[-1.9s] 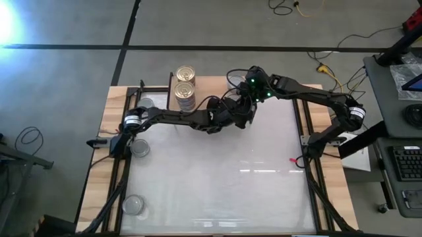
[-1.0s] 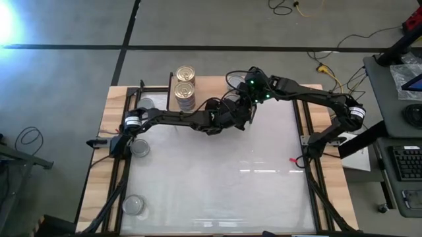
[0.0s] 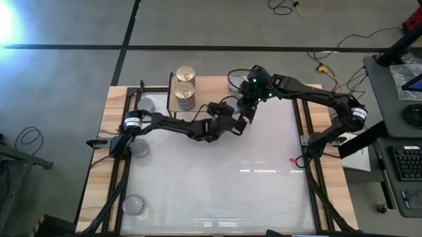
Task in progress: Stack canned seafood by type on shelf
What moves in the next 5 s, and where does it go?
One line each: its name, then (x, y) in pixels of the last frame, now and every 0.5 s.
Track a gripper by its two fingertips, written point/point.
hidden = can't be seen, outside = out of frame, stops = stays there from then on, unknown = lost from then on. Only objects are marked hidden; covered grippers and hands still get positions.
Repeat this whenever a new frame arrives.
robot's left gripper: (229, 102)/(244, 111) (227, 102)/(242, 111) (227, 102)/(241, 112) (228, 102)/(240, 110) (226, 103)/(240, 113) (226, 111)/(239, 123) (212, 146)/(224, 160) (206, 156)/(218, 170) stops
robot's right gripper: (238, 102)/(238, 102) (238, 100)/(239, 100) (234, 101)/(234, 101) (233, 104)/(233, 104) (235, 103)/(235, 103) (235, 103)/(235, 103) (233, 101)/(233, 101) (227, 105)/(227, 105) (227, 98)/(227, 98) (232, 93)/(232, 93) (246, 98)/(246, 98)

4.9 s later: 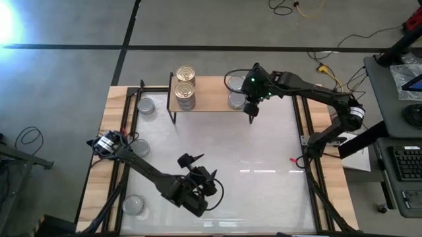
robot's right gripper: (245, 98)/(245, 97) (243, 103)/(243, 103) (239, 103)/(239, 103) (223, 104)/(223, 103) (221, 103)/(221, 103) (221, 101)/(221, 101) (223, 101)/(223, 101) (229, 93)/(229, 93) (236, 91)/(236, 91) (243, 99)/(243, 99) (241, 93)/(241, 93)

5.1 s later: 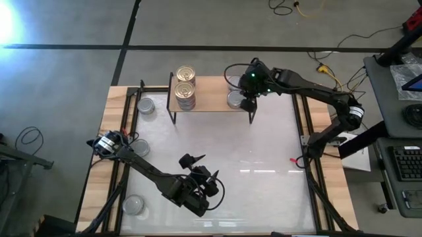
robot's left gripper: (206, 155)/(218, 169) (206, 155)/(218, 169) (206, 155)/(218, 169) (206, 155)/(218, 169) (206, 155)/(219, 169) (206, 155)/(218, 169) (206, 155)/(218, 169) (206, 156)/(218, 171) (204, 161)/(215, 176) (171, 147)/(181, 157) (140, 141)/(145, 145)
robot's right gripper: (240, 93)/(240, 93) (238, 101)/(238, 101) (237, 98)/(237, 97) (236, 98)/(236, 98) (236, 99)/(236, 99) (237, 97)/(237, 97) (239, 101)/(239, 100) (238, 101)/(238, 101) (237, 93)/(237, 93) (248, 129)/(248, 129) (255, 187)/(255, 187)

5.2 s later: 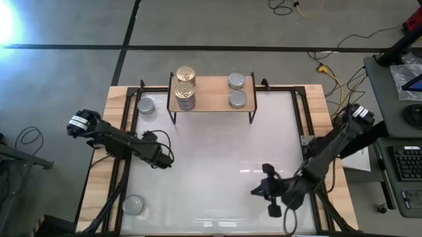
short silver can: hidden hidden (189, 151) (198, 156) (214, 165) (221, 169) (224, 171) (224, 171) (224, 171) (223, 173) (223, 175)
robot's left gripper: (135, 144)/(139, 146) (138, 148)/(138, 149) (147, 152)/(147, 152) (198, 162)/(198, 162) (198, 159)/(199, 162) (210, 165)/(210, 170) (219, 179)/(220, 184) (216, 157)/(217, 161) (216, 163)/(216, 168) (205, 171)/(205, 177) (211, 170)/(211, 186)
robot's right gripper: (251, 193)/(251, 193) (242, 221)/(242, 221) outside (241, 230)/(241, 229) (244, 192)/(244, 192) (237, 187)/(238, 187) (238, 182)/(238, 182) (233, 182)/(233, 182) (232, 175)/(233, 175) (234, 180)/(234, 179) (236, 186)/(236, 186)

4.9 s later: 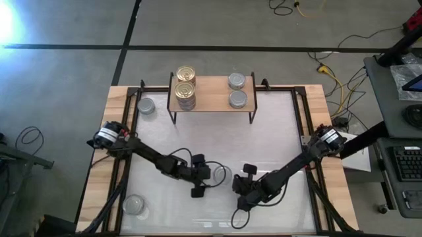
short silver can: (222, 175) (224, 175) (227, 174) (228, 174) (228, 174) (228, 174) (230, 169) (233, 154) (237, 140) (239, 98) (238, 85)
robot's left gripper: (209, 171)/(209, 186) (219, 169)/(219, 186) (223, 171)/(223, 188) (217, 167)/(217, 184) (227, 168)/(227, 185) (228, 167)/(229, 185) (229, 166)/(230, 184) (230, 165)/(232, 182) (232, 137)/(236, 156) (236, 88)/(243, 105) (235, 81)/(244, 94)
robot's right gripper: (236, 185)/(236, 185) (236, 187)/(237, 187) (236, 177)/(236, 177) (239, 175)/(239, 175) (238, 173)/(238, 173) (236, 171)/(236, 171) (237, 170)/(237, 170) (241, 169)/(242, 169) (251, 144)/(251, 144) (253, 123)/(253, 122) (248, 96)/(248, 96)

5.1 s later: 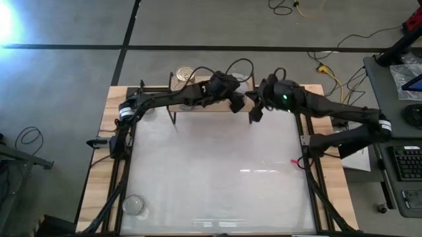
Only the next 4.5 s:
short silver can: (238, 84) (239, 86) (240, 89) (239, 91) (238, 93) (236, 95) stops
robot's left gripper: (233, 81)/(243, 94) (234, 88)/(242, 102) (233, 90)/(241, 104) (232, 90)/(239, 106) (230, 87)/(237, 104) (231, 97)/(235, 115) (217, 121)/(217, 142) (201, 139)/(201, 160) (192, 159)/(192, 181) (172, 172)/(177, 190)
robot's right gripper: (246, 93)/(246, 93) (240, 90)/(240, 89) (237, 93)/(237, 93) (237, 95)/(237, 95) (239, 95)/(239, 95) (236, 97)/(236, 97) (234, 94)/(234, 94) (237, 94)/(237, 94) (234, 96)/(234, 96) (233, 91)/(233, 91)

